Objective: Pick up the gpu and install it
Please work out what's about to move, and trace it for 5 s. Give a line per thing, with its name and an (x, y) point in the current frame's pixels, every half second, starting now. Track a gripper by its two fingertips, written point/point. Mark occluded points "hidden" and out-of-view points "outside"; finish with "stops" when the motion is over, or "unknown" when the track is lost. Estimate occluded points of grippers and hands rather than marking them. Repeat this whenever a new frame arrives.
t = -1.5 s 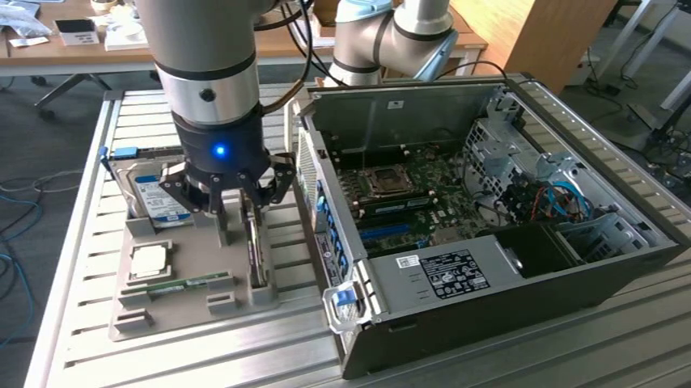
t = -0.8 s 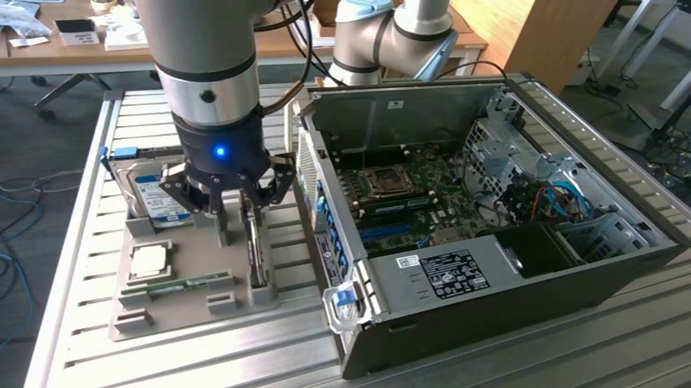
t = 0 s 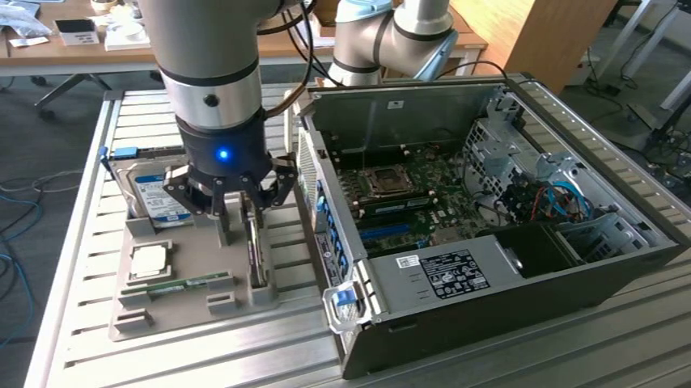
gripper: (259, 223)/(227, 226) (259, 226)/(228, 229) (259, 226)/(228, 229) (261, 227)/(230, 230) (262, 231)/(232, 235) (263, 238)/(234, 241) stops

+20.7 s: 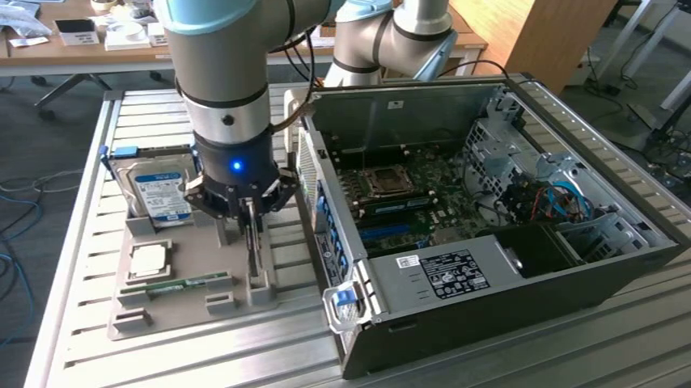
graphics card: (252, 235) (250, 229) (249, 224) (249, 222) (248, 220) (248, 215) (247, 208) (246, 202) (245, 195) (244, 188) (243, 177)
gripper: (257, 227)/(244, 229) (256, 220)/(243, 221) (255, 214)/(242, 215) (255, 213)/(242, 215) (255, 213)/(242, 214) (255, 208)/(241, 209) (254, 201)/(240, 203) (253, 194)/(239, 196) (253, 188)/(238, 189) (252, 180)/(237, 182) (251, 172)/(236, 173)

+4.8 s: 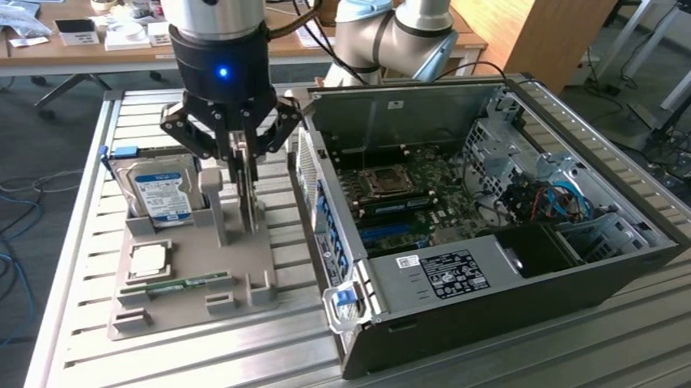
graphics card: (244, 182) (242, 170) (241, 163) (241, 159) (240, 158) (240, 156) (240, 155) (240, 153) (241, 153) (242, 153) (246, 152)
gripper: (251, 175)/(236, 177) (250, 166)/(235, 167) (249, 156)/(233, 157) (249, 154)/(233, 156) (249, 153)/(233, 155) (249, 151)/(232, 152) (249, 151)/(232, 152) (248, 150)/(232, 151) (248, 150)/(232, 151) (250, 149)/(233, 151) (254, 149)/(238, 150)

